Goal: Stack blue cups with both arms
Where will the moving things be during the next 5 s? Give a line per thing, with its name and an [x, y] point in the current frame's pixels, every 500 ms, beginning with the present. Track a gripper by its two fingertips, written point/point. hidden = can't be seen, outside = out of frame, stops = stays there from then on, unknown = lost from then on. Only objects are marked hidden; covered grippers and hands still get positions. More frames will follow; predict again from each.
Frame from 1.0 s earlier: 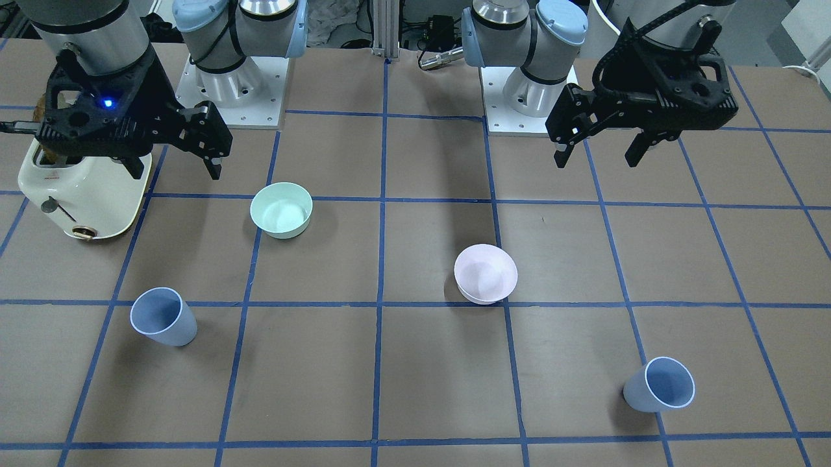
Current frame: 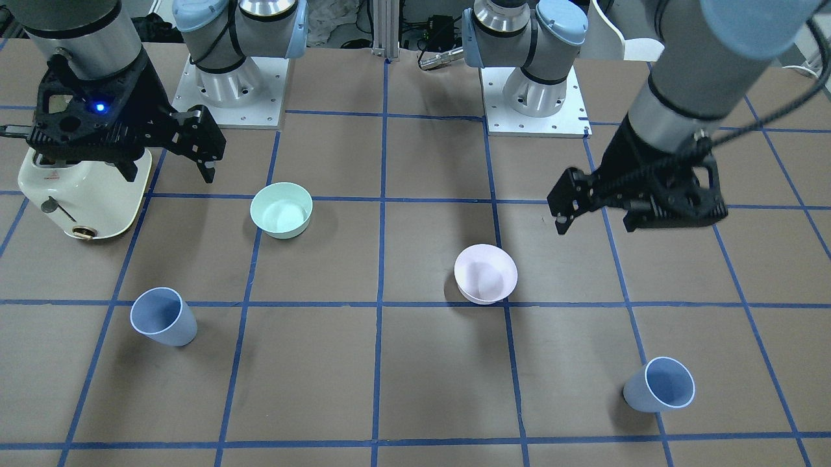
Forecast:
blue cup: [164, 317] [164, 317] [164, 317] [164, 317] [164, 317] [164, 317] [164, 317] [187, 305] [220, 289] [252, 272] [329, 258]
blue cup: [658, 385] [658, 385] [658, 385] [645, 382] [627, 377] [473, 345] [397, 306] [389, 300] [385, 299] stops
robot's left gripper: [624, 234]/[562, 237] [660, 345]/[604, 354] [659, 369]/[610, 377] [638, 381]/[628, 383] [595, 376]/[593, 376] [456, 342]/[454, 342] [375, 304]/[372, 304] [363, 298]/[361, 297] [385, 298]/[350, 297] [472, 249]/[412, 246] [547, 180]/[483, 176]
robot's right gripper: [209, 178]/[138, 177] [207, 187]/[138, 186] [188, 209]/[118, 207] [126, 275]/[62, 270] [138, 309]/[80, 304] [154, 313]/[103, 310] [161, 306]/[128, 306] [141, 309]/[139, 309] [164, 297]/[162, 297] [218, 267]/[215, 267] [314, 240]/[312, 240]

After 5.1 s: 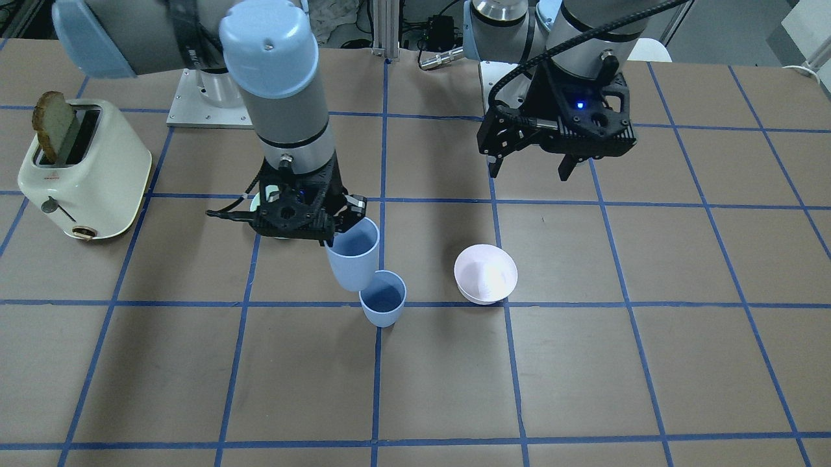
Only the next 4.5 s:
blue cup: [353, 254] [371, 268] [383, 278] [383, 278] [383, 279] [382, 284] stops
robot's left gripper: [560, 177]/[496, 175] [575, 177]/[511, 176] stops
robot's right gripper: [336, 241]/[333, 241] [360, 258]/[357, 258] [359, 263]/[356, 262] [360, 261]/[357, 261] [361, 264]/[358, 264] [358, 269]/[312, 267] [264, 223]/[193, 225] [224, 180]/[151, 186] stops

